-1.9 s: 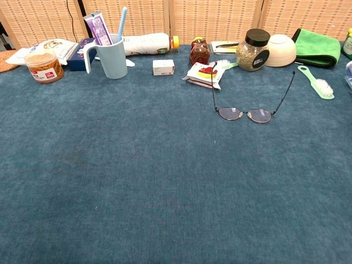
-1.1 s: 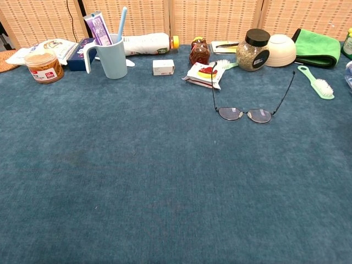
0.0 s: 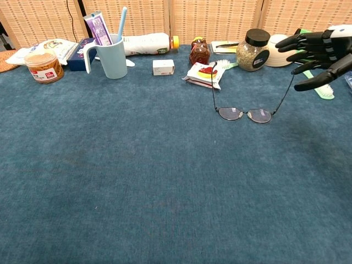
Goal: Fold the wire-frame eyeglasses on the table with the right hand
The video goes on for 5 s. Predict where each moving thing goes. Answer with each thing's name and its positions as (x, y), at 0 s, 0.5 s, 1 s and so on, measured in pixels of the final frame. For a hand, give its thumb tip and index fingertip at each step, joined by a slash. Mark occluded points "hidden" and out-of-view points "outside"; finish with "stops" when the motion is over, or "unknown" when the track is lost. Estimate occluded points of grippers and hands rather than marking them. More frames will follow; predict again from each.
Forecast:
wire-frame eyeglasses: (249, 104) (249, 106) (247, 116) (246, 125) (246, 127) (246, 127) (246, 127) (246, 127) (247, 127) (253, 130) (259, 131)
right robot hand: (295, 88)/(276, 46) (280, 101)/(257, 63) (282, 137)/(248, 93) (290, 152)/(247, 99) (308, 137)/(265, 86) (318, 130)/(276, 97) (300, 135)/(256, 102) (291, 141)/(246, 109) (291, 142)/(247, 112) (298, 146)/(255, 118) (306, 149)/(262, 120)

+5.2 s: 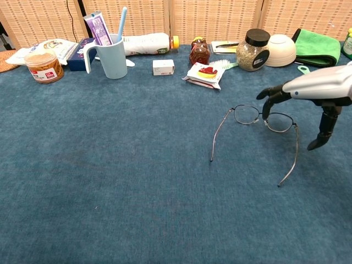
wire-frame eyeglasses: (260, 131) (260, 131) (257, 131) (255, 131) (253, 136) (253, 141) stops
right robot hand: (308, 149)/(265, 119) (305, 139)/(266, 106) (296, 140)/(260, 111) (290, 140)/(263, 116) (282, 137)/(271, 118) (280, 132)/(279, 113) (286, 124)/(277, 104) (283, 127)/(259, 100) (258, 141)/(227, 110) (239, 148)/(208, 112) (238, 151)/(203, 110)

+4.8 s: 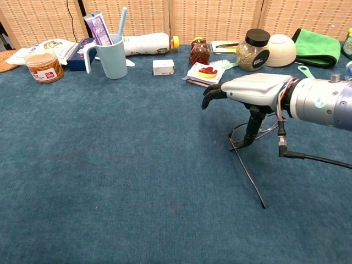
wire-frame eyeglasses: (253, 141) (253, 141) (253, 141) (253, 141) (253, 141) (253, 141) (256, 138) (264, 133) (268, 131) (270, 131) (276, 133)
right robot hand: (235, 148)/(203, 109) (241, 156)/(203, 113) (262, 144)/(225, 104) (276, 141)/(240, 101) (247, 148)/(210, 106) (229, 157)/(192, 113) (234, 159)/(197, 117) (257, 152)/(221, 114) (268, 147)/(245, 121) (274, 144)/(265, 124) (282, 140)/(278, 121)

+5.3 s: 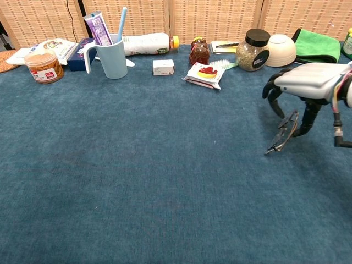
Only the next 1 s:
wire-frame eyeglasses: (284, 134) (290, 139) (290, 139)
right robot hand: (293, 136)/(283, 117) (330, 117)/(311, 85) outside

